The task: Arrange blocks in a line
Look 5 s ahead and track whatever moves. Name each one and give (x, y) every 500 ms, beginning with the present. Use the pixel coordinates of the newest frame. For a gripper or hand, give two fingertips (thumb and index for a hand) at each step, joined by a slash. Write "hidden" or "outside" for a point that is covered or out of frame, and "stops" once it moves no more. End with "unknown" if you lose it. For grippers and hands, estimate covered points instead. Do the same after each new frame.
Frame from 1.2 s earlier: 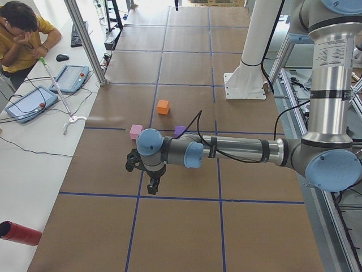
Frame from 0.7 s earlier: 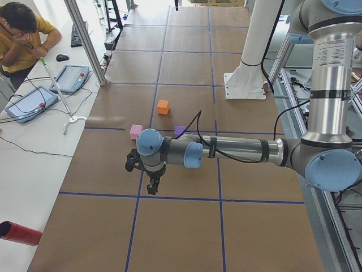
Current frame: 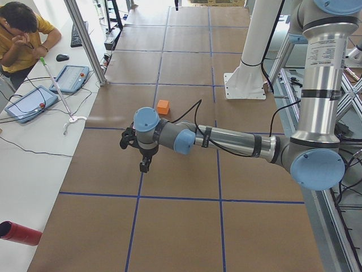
orange cube: (163, 107) (163, 107) (163, 107) (163, 107) (163, 107) (163, 107) (159, 114) (158, 122) (159, 131) stops
left gripper: (143, 172)/(145, 169) (145, 116)/(145, 113) (155, 106)/(155, 103) (159, 108)/(158, 103) (162, 111)/(160, 105) (164, 114)/(163, 106) (162, 120)/(159, 113) (161, 128)/(158, 121) (162, 138)/(159, 130) (153, 147)/(152, 141) (145, 157)/(146, 152)
human hand on the left: (22, 36)/(25, 37) (20, 35)/(25, 35) (18, 35)/(24, 37) (20, 36)/(26, 38) (22, 37)/(28, 39) (24, 38)/(30, 40) (25, 65)/(28, 69) (26, 78)/(27, 83) stops
human hand on the right: (34, 50)/(33, 55) (34, 50)/(33, 55) (34, 50)/(33, 55) (34, 50)/(33, 55) (34, 50)/(33, 55) (34, 50)/(33, 55) (25, 38)/(21, 42) (20, 32)/(15, 36) stops

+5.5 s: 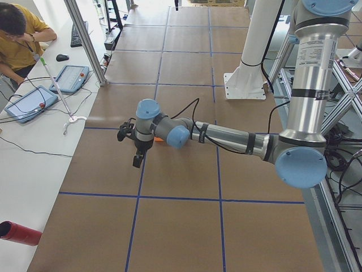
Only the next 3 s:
left gripper: (136, 167)/(139, 163) (142, 185)/(144, 181) (148, 203)/(150, 199) (148, 203)/(151, 199) (147, 201)/(150, 197) stops

